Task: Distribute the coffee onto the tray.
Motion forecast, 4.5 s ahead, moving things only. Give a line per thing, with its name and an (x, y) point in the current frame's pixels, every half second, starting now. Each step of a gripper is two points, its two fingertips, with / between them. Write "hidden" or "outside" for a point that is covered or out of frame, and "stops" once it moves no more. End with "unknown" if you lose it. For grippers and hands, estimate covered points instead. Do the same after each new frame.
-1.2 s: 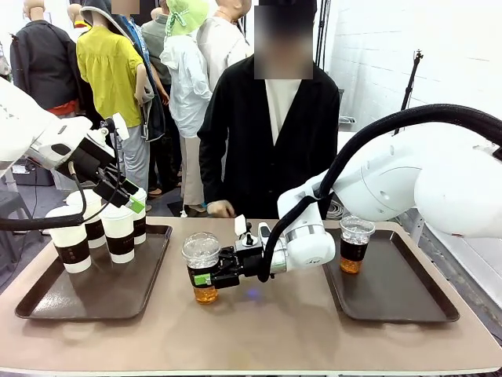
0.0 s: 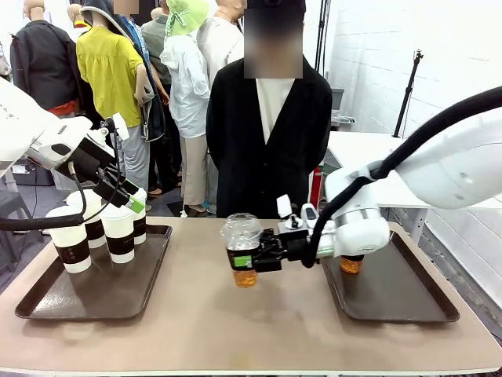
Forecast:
clear plastic cup of coffee with black sleeve: (242, 250) (289, 245) (323, 249) (355, 260) (365, 265) (366, 269) stops
robot's right gripper: (234, 248)/(234, 261) (278, 243)/(280, 257) (314, 247)/(318, 262) (342, 254)/(347, 269) (352, 263)/(357, 278) (355, 266)/(359, 281) (353, 268)/(357, 282) (355, 266)/(360, 284) (359, 266)/(365, 286) (369, 269)/(374, 288)

